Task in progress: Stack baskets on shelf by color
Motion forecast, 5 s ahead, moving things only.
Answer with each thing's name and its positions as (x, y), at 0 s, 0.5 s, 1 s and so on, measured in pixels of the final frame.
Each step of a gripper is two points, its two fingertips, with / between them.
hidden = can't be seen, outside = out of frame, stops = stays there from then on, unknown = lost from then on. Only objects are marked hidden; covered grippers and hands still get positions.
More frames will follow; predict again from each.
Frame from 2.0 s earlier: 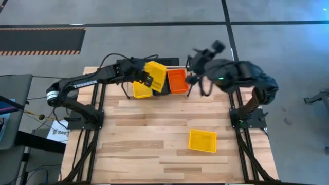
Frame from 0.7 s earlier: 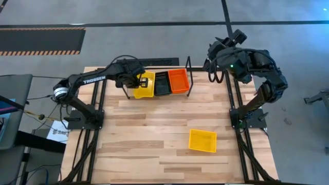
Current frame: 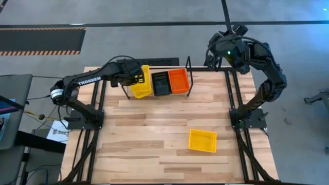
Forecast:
yellow plastic basket: (140, 80) (140, 82) (141, 84) (143, 84) stops
robot's left gripper: (132, 81)/(132, 81) (132, 85)/(132, 85) (133, 87)/(133, 87) (136, 84)/(137, 84) (135, 85)/(140, 85) (126, 72)/(130, 73) (120, 65)/(124, 68) (130, 73)/(133, 77) (136, 73)/(138, 77) (141, 74)/(143, 79) (146, 73)/(148, 77)
robot's right gripper: (214, 38)/(220, 31) (212, 39)/(217, 33) (211, 39)/(216, 33) (211, 39)/(216, 33) (211, 39)/(216, 33) (211, 40)/(216, 34) (203, 42)/(207, 38) (192, 76)/(194, 73) (186, 111)/(189, 107) (215, 117)/(219, 115) (216, 121)/(220, 118)

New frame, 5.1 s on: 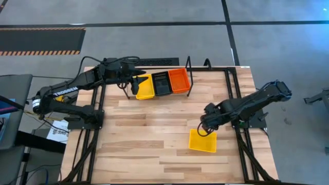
yellow plastic basket: (203, 141) (203, 141) (203, 141) (201, 140) (192, 124) (188, 75) (176, 60) (177, 54) (178, 54) (177, 49) (173, 50)
robot's left gripper: (146, 73)/(148, 77) (146, 73)/(148, 77) (146, 73)/(148, 77) (146, 73)/(148, 78) (146, 74)/(148, 78) (151, 68)/(153, 72) (167, 69)/(169, 72) (170, 68)/(172, 71) (167, 60)/(170, 64) (165, 56)/(170, 62) (166, 54)/(171, 60)
robot's right gripper: (214, 123)/(217, 120) (209, 130)/(212, 127) (204, 134)/(207, 131) (202, 136)/(204, 132) (194, 120)/(194, 120) (195, 65)/(195, 65) (186, 52)/(186, 52) (186, 46)/(186, 46) (189, 44)/(189, 44) (188, 40)/(188, 40) (180, 42)/(180, 42)

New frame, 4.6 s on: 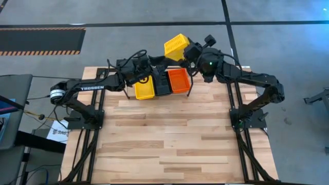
yellow plastic basket: (177, 47) (171, 51) (171, 52) (172, 52) (173, 53) (164, 52) (146, 62) (141, 79) (149, 95) (143, 90) (141, 85)
robot's left gripper: (165, 56)/(170, 61) (166, 55)/(171, 60) (167, 54)/(170, 58) (168, 54)/(168, 54) (168, 53)/(168, 53) (159, 47)/(159, 47) (144, 61)/(144, 61) (132, 81)/(132, 81) (145, 97)/(145, 97) (136, 91)/(136, 91) (139, 90)/(139, 90)
robot's right gripper: (187, 39)/(187, 39) (179, 42)/(179, 42) (181, 47)/(181, 47) (179, 54)/(180, 54) (184, 49)/(193, 41) (190, 59)/(203, 48) (208, 58)/(221, 46) (216, 47)/(229, 36) (212, 50)/(224, 39) stops

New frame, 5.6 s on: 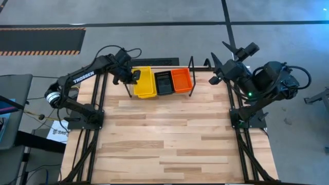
yellow plastic basket: (142, 81) (141, 82) (144, 84) (145, 85) stops
robot's left gripper: (137, 84)/(137, 84) (138, 81)/(138, 81) (138, 85)/(138, 85) (138, 88)/(138, 88) (137, 87)/(137, 87) (137, 86)/(139, 86) (138, 84)/(141, 84) (134, 63)/(137, 66) (111, 67)/(114, 70) (112, 68)/(115, 71) (115, 70)/(119, 73)
robot's right gripper: (212, 52)/(224, 41) (211, 55)/(222, 43) (210, 55)/(221, 44) (210, 55)/(221, 44) (210, 55)/(221, 44) (210, 56)/(221, 44) (210, 56)/(221, 44) (204, 45)/(207, 43) (156, 74)/(156, 74) (159, 109)/(159, 109) (149, 111)/(149, 111)

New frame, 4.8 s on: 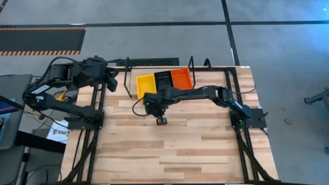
robot's right gripper: (155, 114)/(155, 114) (147, 104)/(147, 104) (144, 100)/(144, 100) (146, 107)/(146, 107) (144, 105)/(144, 105) (138, 93)/(138, 93) (140, 103)/(140, 103) (140, 100)/(140, 100) (138, 95)/(138, 95) (139, 89)/(139, 89) (162, 87)/(162, 87)

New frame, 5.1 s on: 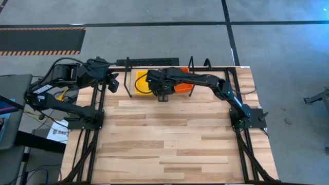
robot's right gripper: (161, 88)/(161, 88) (152, 84)/(152, 84) (166, 87)/(166, 87) (155, 89)/(155, 89) (161, 86)/(161, 86) (155, 88)/(155, 88) (160, 83)/(160, 83) (170, 81)/(170, 81) (180, 89)/(180, 89) (178, 84)/(178, 84) (174, 88)/(174, 88)

